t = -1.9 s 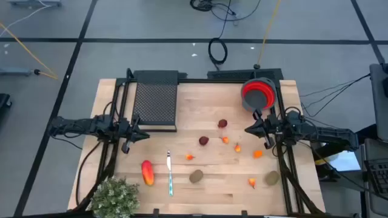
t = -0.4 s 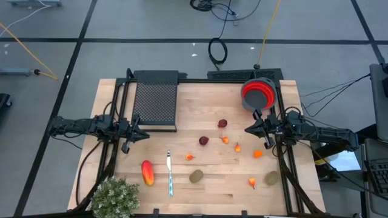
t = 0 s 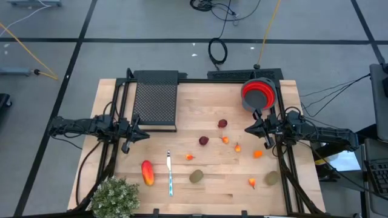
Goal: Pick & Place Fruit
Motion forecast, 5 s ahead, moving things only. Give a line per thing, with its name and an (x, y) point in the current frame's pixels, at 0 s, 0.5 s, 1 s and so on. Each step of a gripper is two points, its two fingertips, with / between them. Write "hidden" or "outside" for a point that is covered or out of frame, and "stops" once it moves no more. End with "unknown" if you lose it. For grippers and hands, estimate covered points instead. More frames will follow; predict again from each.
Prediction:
robot's left gripper: (149, 137)/(149, 138) (149, 137)/(149, 138) (149, 137)/(149, 138) (150, 134)/(150, 135) (150, 133)/(150, 134) (149, 132)/(149, 132) (146, 128)/(146, 129) stops
robot's right gripper: (242, 132)/(242, 132) (242, 132)/(242, 132) (243, 131)/(243, 131) (254, 106)/(254, 106) (254, 88)/(254, 88) (258, 77)/(258, 77) (260, 92)/(260, 92) (269, 96)/(269, 96) (275, 93)/(276, 93) (272, 94)/(278, 92) (274, 104)/(282, 104)

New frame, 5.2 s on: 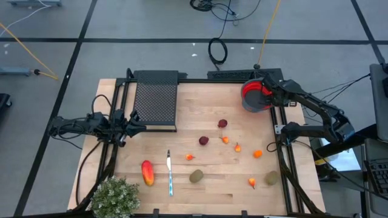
red and gray colander: (259, 95) (259, 95) (258, 94) (256, 93) (254, 92) (252, 91) (236, 82) (221, 80) (214, 81) (214, 80) (215, 78)
robot's left gripper: (146, 128)/(146, 129) (146, 128)/(146, 129) (146, 128)/(146, 129) (146, 128)/(146, 129) (146, 128)/(146, 129) (144, 123)/(143, 123) (136, 111)/(136, 111) (143, 105)/(143, 105) (159, 98)/(160, 99) (179, 91)/(179, 92) (190, 80)/(191, 81)
robot's right gripper: (272, 103)/(280, 104) (269, 98)/(277, 99) (269, 99)/(276, 100) (268, 100)/(273, 101) (269, 99)/(270, 99) (267, 91)/(267, 92) (250, 80)/(250, 80) (233, 79)/(233, 79) (227, 77)/(227, 77) (229, 75)/(229, 75) (235, 71)/(235, 71)

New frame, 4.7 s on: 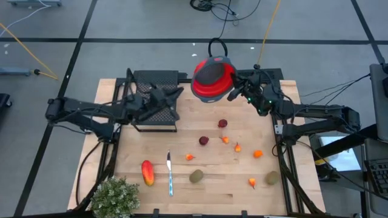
red and gray colander: (213, 79) (215, 77) (217, 75) (219, 74) (219, 74) (216, 75) (214, 76) (209, 76) (203, 75) (196, 74) (188, 72)
robot's left gripper: (184, 87)/(185, 88) (193, 78)/(194, 78) (193, 75)/(196, 78) (191, 73)/(198, 79) (192, 74)/(200, 81) (193, 73)/(200, 79) (197, 77)/(198, 77) (195, 74)/(195, 74) (189, 70)/(189, 70) (180, 68)/(180, 68) (175, 73)/(176, 73)
robot's right gripper: (231, 73)/(232, 73) (236, 71)/(236, 71) (238, 71)/(238, 71) (240, 70)/(240, 69) (240, 69)/(241, 69) (235, 73)/(235, 73) (233, 73)/(234, 73) (227, 80)/(232, 76) (225, 83)/(234, 76) (228, 85)/(234, 81) (231, 93)/(231, 93)

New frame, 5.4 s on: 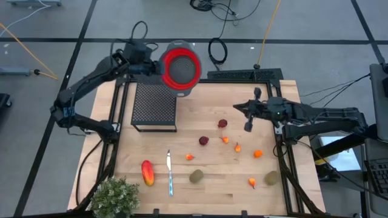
red and gray colander: (180, 68) (169, 77) (164, 75) (159, 73) (157, 75) (156, 77) stops
robot's left gripper: (164, 68)/(164, 68) (154, 76)/(154, 76) (146, 76)/(146, 76) (143, 76)/(143, 76) (142, 77)/(142, 77) (140, 76)/(140, 76) (141, 80)/(141, 80) (142, 77)/(142, 77) (140, 78)/(141, 78) stops
robot's right gripper: (234, 106)/(234, 106) (244, 110)/(244, 110) (249, 109)/(249, 109) stops

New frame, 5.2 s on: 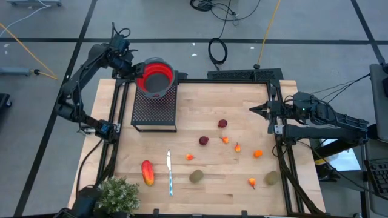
robot's left gripper: (136, 79)/(143, 78) (131, 75)/(137, 73) (134, 78)/(134, 78) (145, 91)/(145, 91) (153, 117)/(153, 117) (155, 134)/(155, 134) (163, 143)/(163, 143) (167, 158)/(168, 158) (154, 169)/(154, 169) (148, 168)/(151, 168) (142, 168)/(154, 166)
robot's right gripper: (249, 109)/(249, 109) (249, 107)/(249, 107) (249, 106)/(249, 106) (249, 106)/(249, 106) (249, 107)/(249, 107) (254, 107)/(254, 107) (253, 118)/(253, 118) (247, 126)/(247, 126) stops

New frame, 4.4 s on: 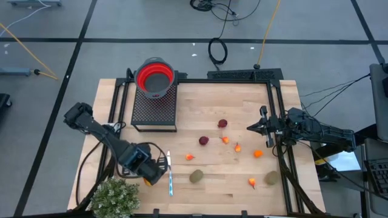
red-orange mango: (147, 173) hidden hidden hidden (147, 173) (147, 173) (147, 172) (147, 172) hidden hidden (202, 156)
robot's left gripper: (149, 170)/(151, 170) (142, 168)/(154, 167) (138, 168)/(155, 167) (136, 172)/(153, 170) (139, 177)/(155, 175) (138, 176)/(154, 174) (139, 177)/(153, 175) (145, 178)/(153, 177) (163, 171)/(171, 171) (192, 161)/(197, 166) (210, 156)/(212, 166)

